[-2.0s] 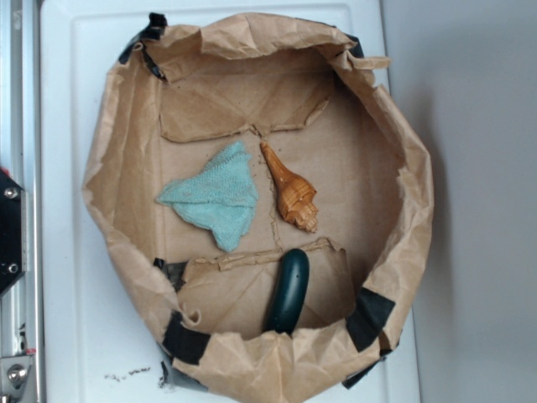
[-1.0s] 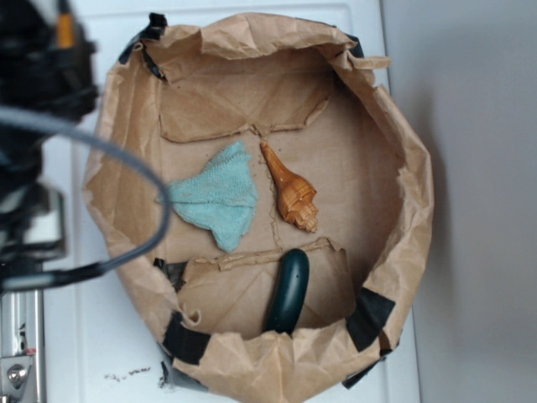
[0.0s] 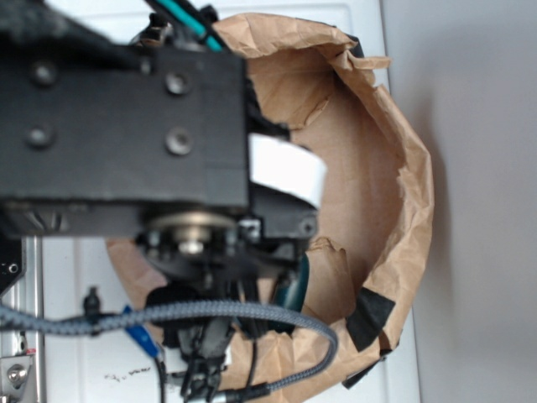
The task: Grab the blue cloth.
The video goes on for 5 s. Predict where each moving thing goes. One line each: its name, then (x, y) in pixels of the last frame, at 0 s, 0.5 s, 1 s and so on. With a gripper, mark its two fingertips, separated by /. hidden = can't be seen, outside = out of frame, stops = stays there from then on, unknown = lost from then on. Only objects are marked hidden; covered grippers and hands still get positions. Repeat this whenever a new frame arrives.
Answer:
robot's right gripper: (172, 257)/(174, 367) (221, 234)/(231, 318) (214, 208)/(217, 285) (192, 227)/(191, 295) (194, 254)/(196, 297) (191, 268)/(193, 293) (199, 256)/(203, 291) (218, 222)/(229, 292) (214, 201)/(232, 272) (211, 207)/(240, 272) (209, 220)/(243, 282)

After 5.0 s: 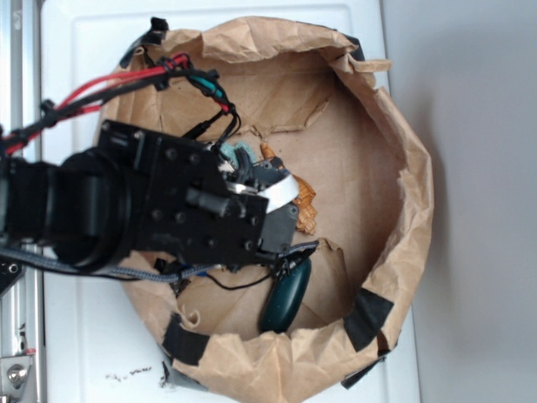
light blue cloth: (222, 193) (228, 195) (233, 200) (231, 199) (212, 184) (195, 170) (188, 165) (204, 189) (206, 186) (209, 194) (210, 196)
robot's right gripper: (209, 220)/(243, 282) (228, 239)/(251, 282) (240, 258)/(250, 277) (239, 261)/(248, 278) (208, 230)/(214, 249) (200, 218)/(206, 238) (180, 212)/(186, 233) (181, 243)/(189, 267) (195, 242)/(208, 278) (198, 217)/(223, 291) (206, 213)/(227, 290)

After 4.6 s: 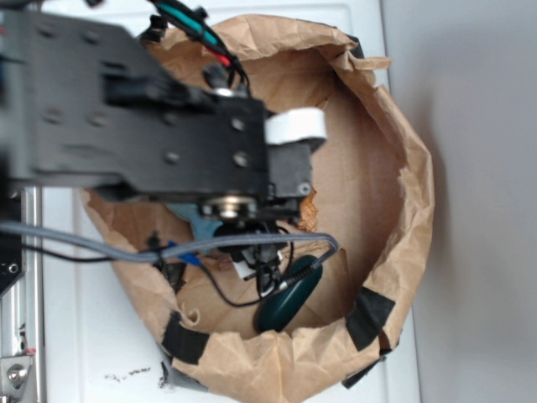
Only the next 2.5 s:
robot's right gripper: (202, 215)/(228, 291) (204, 213)/(223, 290) (189, 211)/(197, 286) (188, 213)/(198, 281) (197, 229)/(205, 267) (198, 239)/(203, 260)

